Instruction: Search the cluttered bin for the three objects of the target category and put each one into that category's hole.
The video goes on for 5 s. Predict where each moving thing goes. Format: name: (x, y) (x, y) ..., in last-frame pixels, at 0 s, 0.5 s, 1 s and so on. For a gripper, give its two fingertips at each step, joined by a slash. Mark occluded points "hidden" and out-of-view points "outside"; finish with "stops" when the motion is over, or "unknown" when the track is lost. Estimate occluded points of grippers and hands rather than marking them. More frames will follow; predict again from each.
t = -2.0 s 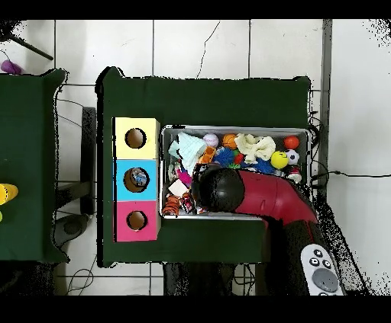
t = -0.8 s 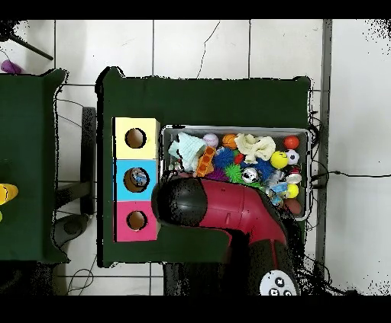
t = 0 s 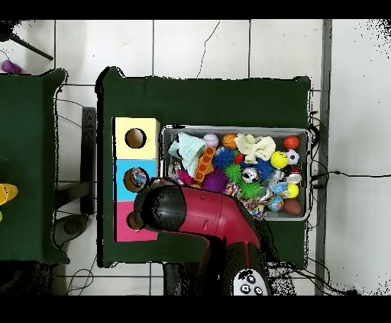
gripper: (168, 183)/(176, 184) (158, 181)/(167, 184) (146, 183)/(154, 186) (136, 184)/(145, 187) (140, 186)/(148, 189) (139, 181)/(147, 185) (136, 179)/(144, 183) (137, 177)/(144, 180) (143, 167)/(150, 170) stops

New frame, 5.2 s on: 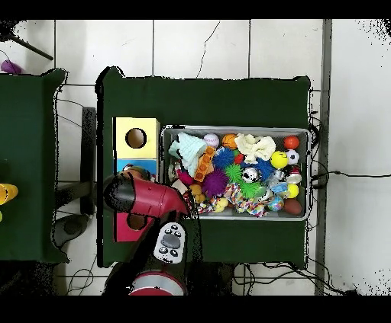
gripper: (141, 168)/(151, 172) (139, 172)/(150, 176) (136, 175)/(148, 179) (139, 171)/(151, 176) (136, 183)/(148, 188) (134, 187)/(148, 193) (136, 187)/(149, 192) (145, 182)/(145, 182) (149, 178)/(149, 178) (189, 170)/(189, 170) (213, 178)/(213, 178)

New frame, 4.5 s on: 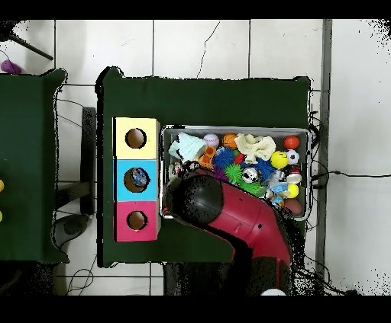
gripper: (199, 170)/(199, 170) (213, 179)/(213, 179) (214, 178)/(214, 178) (223, 184)/(223, 184) (228, 186)/(228, 186) (235, 187)/(235, 187) (248, 191)/(248, 191) (256, 194)/(256, 194) (259, 191)/(259, 191) (262, 190)/(262, 190) (266, 192)/(266, 192)

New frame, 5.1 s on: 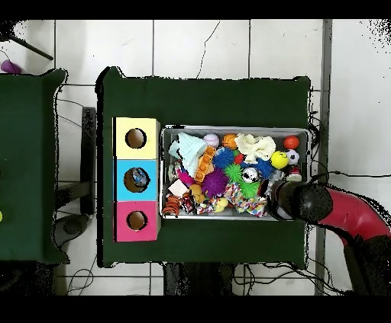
gripper: (268, 190)/(268, 190) (276, 182)/(276, 182) (282, 178)/(282, 178) (275, 181)/(286, 185) (273, 186)/(284, 190) (273, 185)/(284, 189) (274, 184)/(284, 188) (279, 184)/(279, 184) (280, 184)/(280, 184) (280, 184)/(280, 184) (276, 178)/(276, 178)

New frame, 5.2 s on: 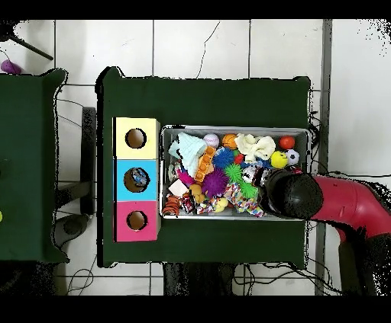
gripper: (271, 175)/(271, 175) (247, 174)/(247, 174) (221, 180)/(221, 180) (198, 187)/(198, 187) (180, 191)/(180, 191) (162, 196)/(162, 196) (149, 204)/(149, 204) (141, 200)/(141, 200) (142, 193)/(142, 193) (144, 181)/(144, 181) (142, 171)/(142, 171)

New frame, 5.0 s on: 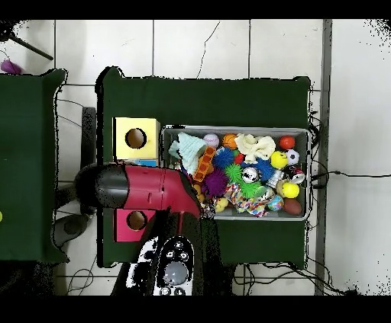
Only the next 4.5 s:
gripper: (142, 171)/(142, 171) (143, 166)/(143, 166) (146, 167)/(146, 167) (149, 178)/(149, 178) (147, 192)/(147, 192) (147, 194)/(147, 194) (147, 190)/(147, 190) (138, 176)/(138, 176) (129, 171)/(129, 171) (129, 170)/(129, 170)

